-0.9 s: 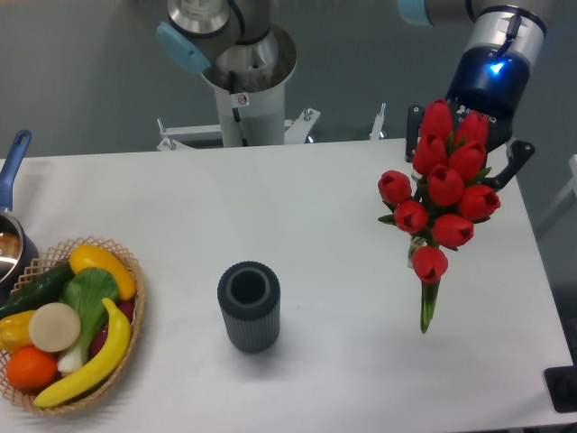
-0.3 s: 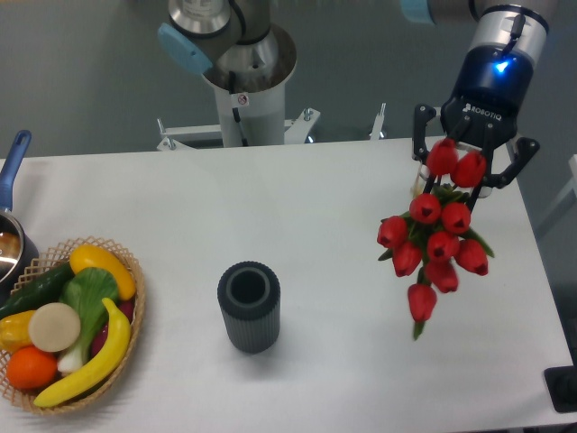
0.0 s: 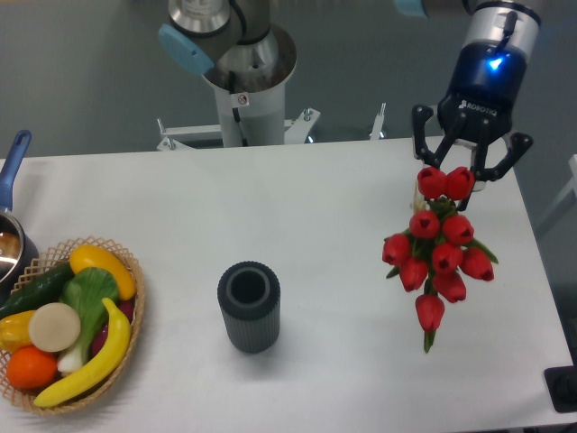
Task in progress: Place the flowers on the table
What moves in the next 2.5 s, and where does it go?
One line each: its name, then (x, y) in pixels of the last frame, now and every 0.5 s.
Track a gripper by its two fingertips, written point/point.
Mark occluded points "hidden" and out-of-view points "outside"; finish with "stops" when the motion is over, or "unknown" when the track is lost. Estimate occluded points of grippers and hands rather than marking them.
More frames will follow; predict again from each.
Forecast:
bouquet of red tulips: (438, 247) (420, 262) (413, 283) (380, 299) (355, 311) (355, 311)
gripper: (465, 205)/(428, 194) (440, 225)/(409, 216) (438, 243)/(410, 235) (410, 277)/(385, 267) (423, 288)/(372, 267) (480, 240)/(424, 227)

